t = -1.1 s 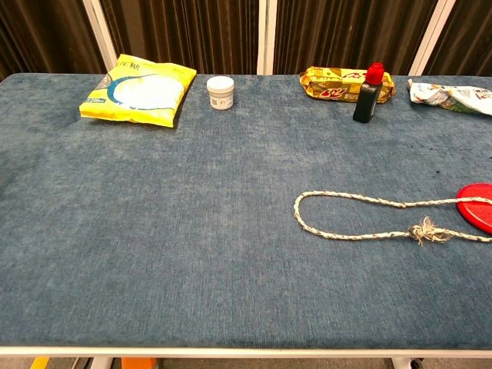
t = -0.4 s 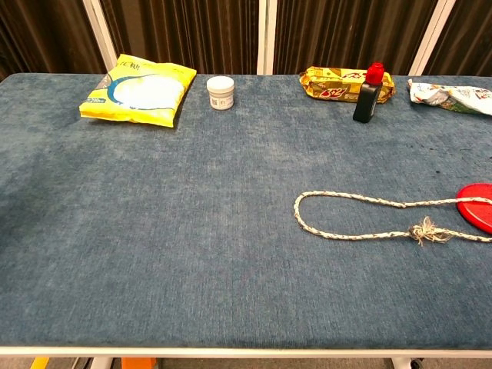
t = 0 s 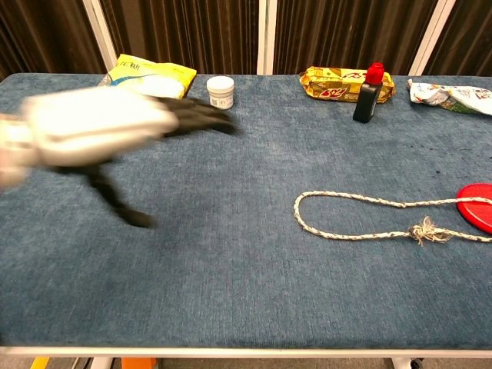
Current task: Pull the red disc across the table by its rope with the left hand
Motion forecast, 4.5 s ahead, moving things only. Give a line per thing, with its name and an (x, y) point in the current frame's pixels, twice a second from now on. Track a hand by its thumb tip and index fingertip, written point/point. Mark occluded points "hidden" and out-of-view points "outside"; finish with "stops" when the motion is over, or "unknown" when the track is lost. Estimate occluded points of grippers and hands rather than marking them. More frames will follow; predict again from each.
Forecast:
red disc: (487, 209) (487, 209) (487, 209) (487, 209) (480, 210) (450, 212) (438, 212) (341, 203) (78, 154) (62, 151)
knotted white rope loop: (398, 218) (398, 218) (398, 218) (398, 218) (386, 219) (344, 220) (347, 214) (247, 182) (27, 155) (27, 160)
left hand: (152, 224)/(234, 130) (241, 256)/(330, 190) (266, 251)/(342, 209) (265, 248)/(334, 212) (249, 247)/(321, 208) (240, 243)/(314, 202) (234, 221)/(269, 208) (152, 156)/(165, 146) outside outside

